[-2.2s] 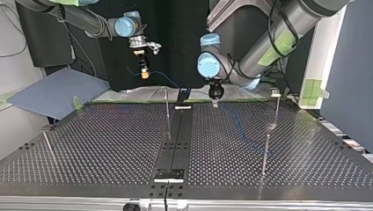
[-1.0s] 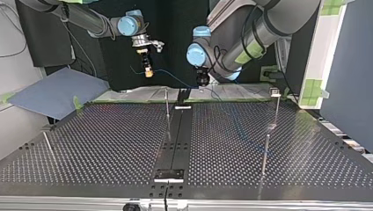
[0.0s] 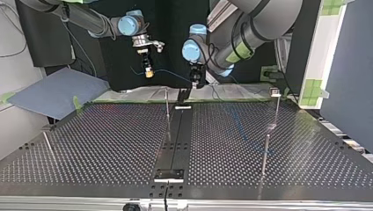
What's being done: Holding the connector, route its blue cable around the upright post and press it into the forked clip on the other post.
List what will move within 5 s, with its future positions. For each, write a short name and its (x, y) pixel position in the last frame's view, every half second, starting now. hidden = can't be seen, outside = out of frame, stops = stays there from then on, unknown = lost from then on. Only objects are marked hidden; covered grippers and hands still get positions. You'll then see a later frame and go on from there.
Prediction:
blue cable: (217, 96) (216, 97) (216, 97) (215, 98) (214, 98) (214, 98) (213, 99) (213, 99) (212, 100) stops
robot's left gripper: (195, 85) (191, 84) (191, 83) (188, 77) (187, 78) (186, 79) (182, 78) (180, 80) (178, 82) (177, 85) (175, 88)
robot's right gripper: (150, 73) (147, 74) (147, 74) (147, 74) (147, 75) (144, 76) (140, 79) (138, 83) (136, 87) (135, 90) (132, 92)

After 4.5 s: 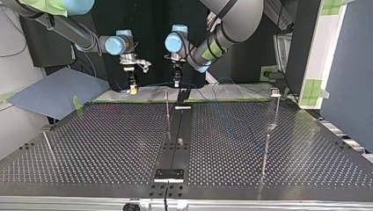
blue cable: (211, 101) (211, 103) (210, 104) (210, 106) (210, 107) (210, 108) (210, 109) (210, 108) (210, 106) stops
robot's left gripper: (176, 85) (175, 88) (176, 91) (177, 94) (177, 98) (178, 101) (180, 102) (177, 97) (173, 94) (172, 90) (169, 86)
robot's right gripper: (134, 90) (132, 92) (132, 93) (131, 94) (129, 97) stops

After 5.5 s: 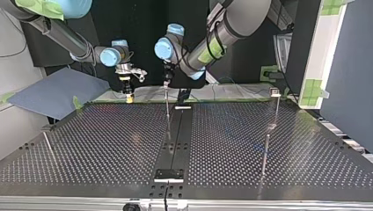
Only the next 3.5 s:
blue cable: (210, 104) (210, 104) (210, 104) (210, 104) (210, 104) (210, 104) (207, 107) (200, 110)
robot's left gripper: (167, 84) (156, 74) (152, 59) (153, 50) (162, 49) (174, 58) (185, 54) (195, 43)
robot's right gripper: (130, 99) (129, 99) (129, 99) (130, 98) (130, 98) (130, 98) (127, 99) (118, 107)

